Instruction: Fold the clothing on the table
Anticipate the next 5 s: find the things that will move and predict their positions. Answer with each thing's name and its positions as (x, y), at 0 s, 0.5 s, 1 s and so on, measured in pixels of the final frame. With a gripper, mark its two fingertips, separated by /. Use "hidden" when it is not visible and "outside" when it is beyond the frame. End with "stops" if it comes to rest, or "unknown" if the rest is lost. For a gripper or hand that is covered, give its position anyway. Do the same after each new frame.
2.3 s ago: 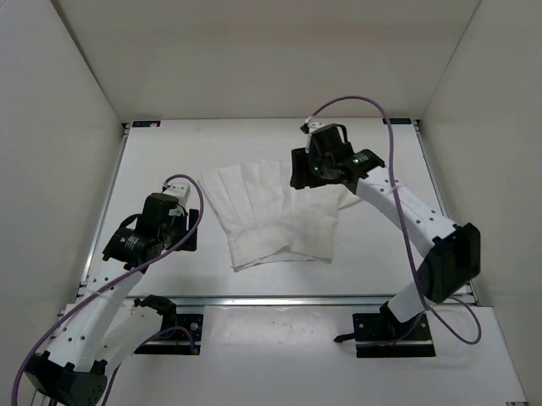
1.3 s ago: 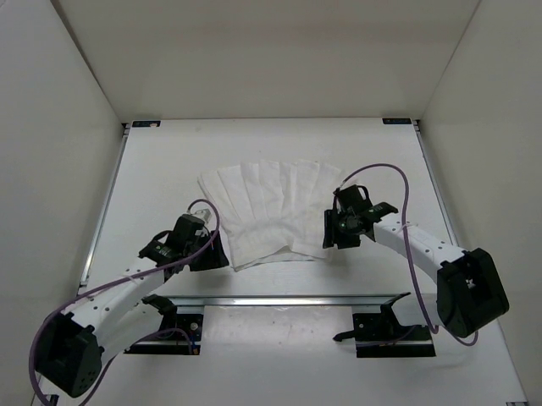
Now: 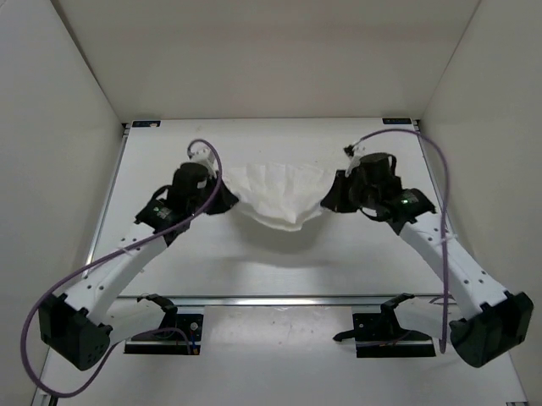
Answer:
white pleated skirt: (276, 194) (267, 190) (262, 173) (263, 165) (270, 195) (274, 211) (277, 223) (280, 241) (281, 234) (283, 224) (282, 229)
left gripper: (238, 202)/(236, 198) (212, 151)/(210, 146) (216, 157)/(214, 153) (224, 216)/(220, 208) (234, 248)/(225, 229) (235, 266)/(229, 253) (227, 266)/(225, 261) (223, 263)/(221, 259) (222, 249)/(221, 245) (223, 236)/(222, 232) (225, 233)/(224, 230)
right gripper: (322, 206)/(321, 201) (322, 157)/(322, 152) (305, 145)/(305, 141) (317, 197)/(318, 188) (320, 232)/(326, 208) (322, 253)/(326, 238) (327, 260)/(328, 256) (335, 266)/(336, 261) (336, 250)/(336, 246) (338, 233)/(339, 229) (338, 233)/(340, 230)

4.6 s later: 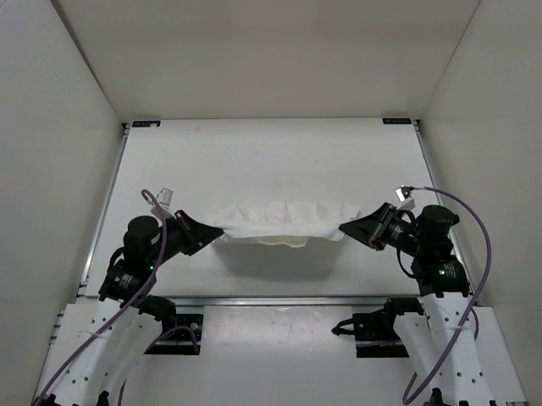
white pleated skirt: (284, 222) (281, 232) (285, 228) (287, 222) (287, 219) (290, 218) (286, 214) (277, 214) (266, 217) (261, 217) (258, 218)
left gripper: (224, 233)/(222, 229) (226, 233)/(224, 230) (235, 213)/(233, 210) (224, 219)/(232, 210) (217, 242)/(230, 232) (226, 247)/(232, 241) (237, 244)/(240, 240) (240, 242)/(243, 239) (239, 241)/(243, 238) (232, 237)/(235, 233) (223, 230)/(225, 225)
right gripper: (340, 228)/(340, 225) (338, 235)/(340, 232) (337, 210)/(337, 207) (350, 213)/(343, 203) (356, 234)/(342, 219) (350, 238)/(345, 230) (341, 212)/(339, 208) (300, 215)/(298, 211) (248, 233)/(246, 229) (244, 237)/(240, 233) (252, 240)/(249, 235)

